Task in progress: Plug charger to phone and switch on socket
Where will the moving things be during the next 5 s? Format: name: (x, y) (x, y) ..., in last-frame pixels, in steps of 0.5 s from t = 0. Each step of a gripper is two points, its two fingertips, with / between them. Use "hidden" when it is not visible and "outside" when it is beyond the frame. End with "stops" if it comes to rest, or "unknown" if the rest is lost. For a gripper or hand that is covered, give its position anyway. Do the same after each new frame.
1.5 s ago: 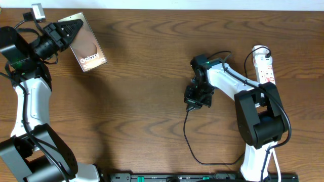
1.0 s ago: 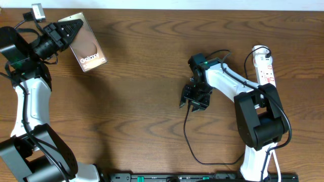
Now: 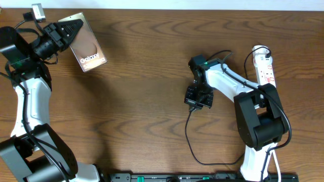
Galaxy phone: (84, 42) (93, 43) (102, 44) (110, 45) (116, 44) (120, 44) (121, 44) (122, 44) stops
black charger cable: (218, 164) (212, 154) (206, 144) (202, 136) (200, 134) (198, 132) stops
robot's left gripper: (81, 22)/(82, 22) (82, 22)/(83, 22) (104, 24)/(104, 24) (112, 24)/(113, 24) (123, 24)/(123, 24) (123, 23)/(123, 23) (125, 23)/(125, 23) stops
robot's right gripper: (192, 110)/(192, 110) (165, 101)/(165, 101) (145, 94)/(145, 94) (134, 87)/(134, 87) (133, 84)/(133, 84) (131, 83)/(131, 83) (129, 84)/(129, 84) (130, 83)/(130, 83) stops

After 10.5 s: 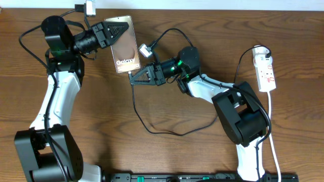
robot's right gripper: (131, 81)/(131, 81) (131, 81)/(131, 81) (131, 81)/(131, 81) (131, 80)/(131, 80) (132, 80)/(132, 80) (136, 80)/(136, 80) (136, 80)/(136, 80) (136, 80)/(136, 80) (139, 79)/(139, 79) (141, 78)/(141, 78) (138, 79)/(138, 79)

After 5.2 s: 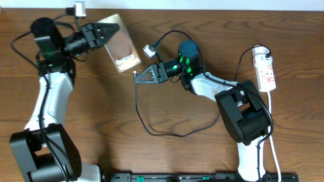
Galaxy phone: (119, 43) (102, 46) (101, 46) (101, 47) (101, 47) (101, 47) (101, 47) (101, 47) (106, 47) (114, 48) (122, 49)
black charger cable: (198, 130) (208, 140) (215, 148) (221, 153) (222, 154) (222, 154) (221, 155) (219, 157) (216, 154) (210, 147) (204, 140)
robot's left gripper: (117, 26)/(117, 26) (98, 29)/(98, 28) (99, 29)/(99, 29) (99, 29)/(99, 29) (99, 29)/(99, 29) (99, 29)/(99, 29) (99, 29)/(99, 29) (99, 29)/(99, 29) (106, 30)/(106, 30) (115, 31)/(115, 31) (123, 33)/(124, 33)
robot's right gripper: (136, 81)/(136, 81) (153, 86)/(153, 86) (187, 89)/(187, 89) (195, 88)/(210, 94) (196, 89)/(209, 96) (200, 93)/(200, 93) (199, 94)/(199, 94) (167, 103)/(167, 103) (153, 110)/(153, 110) (148, 100)/(148, 100) (137, 90)/(137, 90)

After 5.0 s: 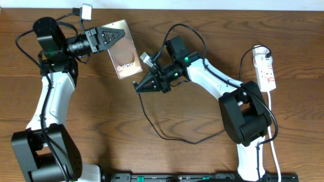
Galaxy phone: (122, 50) (121, 49) (121, 49) (120, 49) (119, 48) stops
black charger cable: (204, 140) (201, 138) (201, 137) (200, 136) (200, 136) (200, 136) (200, 135) stops
robot's left gripper: (124, 33)/(124, 33) (124, 33)/(124, 33) (123, 32)/(124, 33) (123, 32)/(124, 33) (121, 32)/(121, 32) (117, 30)/(117, 30) (119, 31)/(119, 31) (121, 32)/(121, 32) stops
robot's right gripper: (137, 90)/(137, 90) (135, 86)/(135, 86) (135, 86)/(135, 86) (133, 85)/(133, 85) (133, 85)/(133, 85) (133, 85)/(133, 85) (132, 85)/(132, 85) (132, 84)/(132, 84) (132, 84)/(132, 84) stops

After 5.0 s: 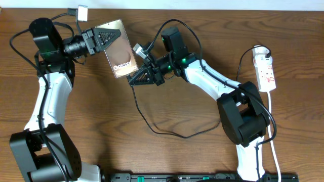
Galaxy phone: (117, 49) (117, 47) (106, 50) (93, 53) (88, 80) (97, 93) (98, 95) (102, 99) stops
black charger cable: (198, 133) (198, 133) (193, 132) (186, 130) (180, 140) (186, 146) (186, 146) (191, 150) stops
robot's left gripper: (120, 33)/(120, 33) (119, 33)/(120, 33) (123, 37)/(123, 37) (87, 39)/(87, 39) (82, 68)/(82, 68) (91, 83)/(92, 83) (91, 86)/(94, 82) (93, 93)/(97, 85) (90, 97)/(95, 87) (88, 101)/(94, 90) (78, 106)/(86, 95)
robot's right gripper: (130, 83)/(130, 83) (130, 79)/(130, 79) (134, 82)/(128, 71) (136, 78)/(131, 67) stops

